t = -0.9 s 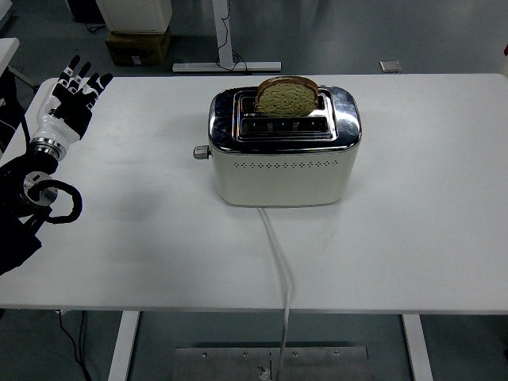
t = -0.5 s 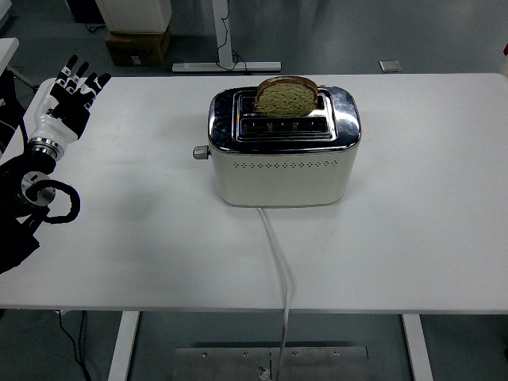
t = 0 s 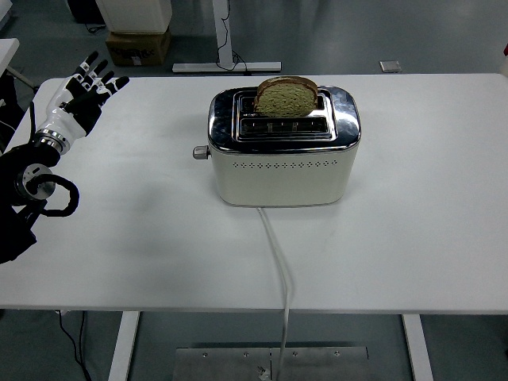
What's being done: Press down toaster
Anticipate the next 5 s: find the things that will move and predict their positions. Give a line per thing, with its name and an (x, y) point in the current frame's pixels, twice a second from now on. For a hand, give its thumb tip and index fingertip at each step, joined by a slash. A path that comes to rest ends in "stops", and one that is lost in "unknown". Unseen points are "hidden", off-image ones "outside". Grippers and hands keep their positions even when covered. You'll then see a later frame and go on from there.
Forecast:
left robot hand: (128, 79)/(97, 52) (142, 84)/(116, 47) (125, 99)/(110, 49) (124, 126)/(124, 62) (121, 158)/(137, 90) (118, 187)/(148, 115) (140, 203)/(172, 135) (162, 211)/(195, 146) (162, 217)/(195, 152) (166, 216)/(197, 151) (169, 218)/(199, 154)

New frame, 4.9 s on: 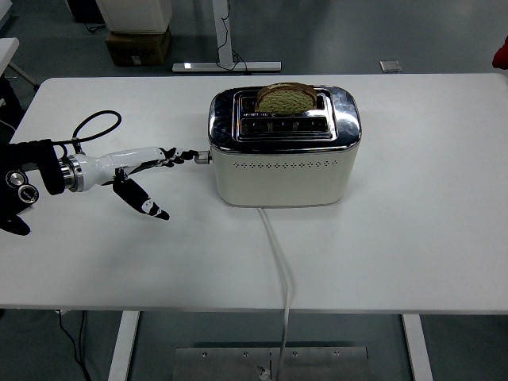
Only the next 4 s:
slice of bread: (286, 109) (286, 114) (287, 115) (287, 98) stops
left robot hand: (168, 217)/(198, 153) (171, 222)/(199, 158) (170, 229)/(197, 167) (166, 231)/(193, 170) (139, 184)/(154, 120) (125, 120)/(123, 57) (121, 89)/(105, 36) (113, 74)/(89, 38) (106, 63)/(79, 36)

